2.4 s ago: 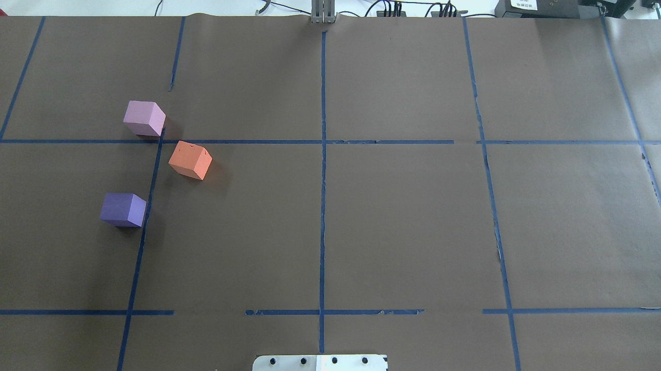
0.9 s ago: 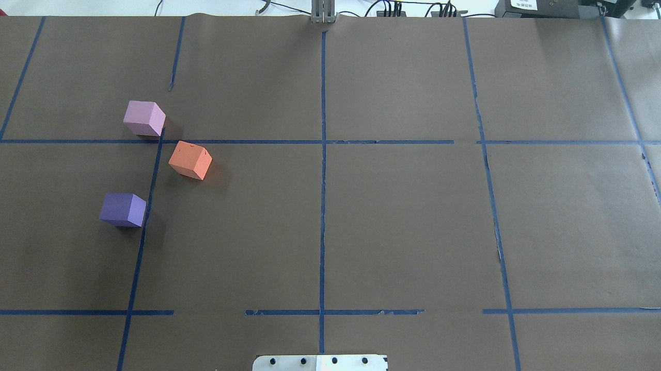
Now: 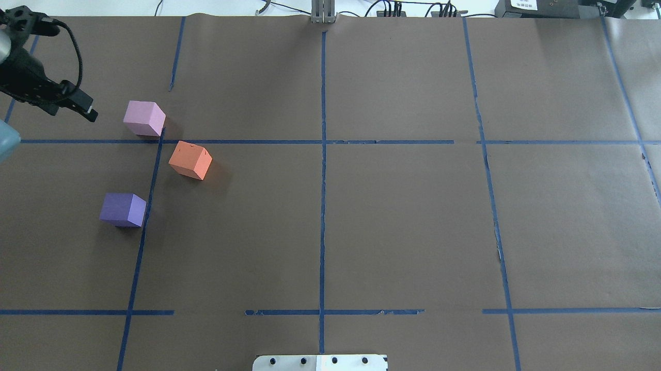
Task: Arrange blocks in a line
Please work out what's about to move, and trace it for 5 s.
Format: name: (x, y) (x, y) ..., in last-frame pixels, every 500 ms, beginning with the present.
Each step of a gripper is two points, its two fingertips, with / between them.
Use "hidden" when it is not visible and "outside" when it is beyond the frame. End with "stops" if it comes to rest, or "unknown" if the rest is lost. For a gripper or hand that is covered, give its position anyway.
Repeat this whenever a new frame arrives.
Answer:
orange block: (190, 161) (190, 161) (190, 161) (190, 161) (190, 161) (191, 161) (195, 162) (179, 156) (144, 147) (120, 144) (117, 151)
robot's left gripper: (57, 111)/(93, 118) (126, 129)/(160, 138) (156, 140)/(189, 150) (167, 149)/(199, 158) (170, 154)/(203, 163) (173, 161)/(206, 169) (181, 165)/(206, 172) (179, 152)/(200, 158) (139, 135)/(162, 139) (106, 150)/(129, 154) (105, 157)/(127, 161)

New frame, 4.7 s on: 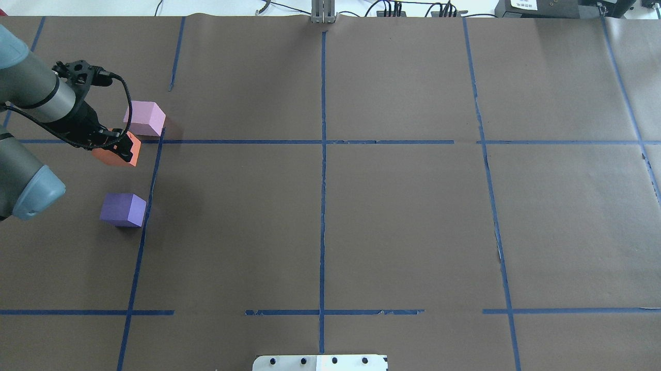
orange block: (117, 147) (117, 153) (121, 155) (125, 158) (130, 160) stops
robot's left gripper: (105, 154)/(128, 158) (105, 159)/(128, 163) (109, 160)/(132, 163) (116, 164)/(138, 167) (120, 168)/(141, 171) (121, 169)/(142, 172) (115, 166)/(146, 171) (114, 163)/(148, 167) (100, 156)/(136, 159) (42, 115)/(83, 119) outside

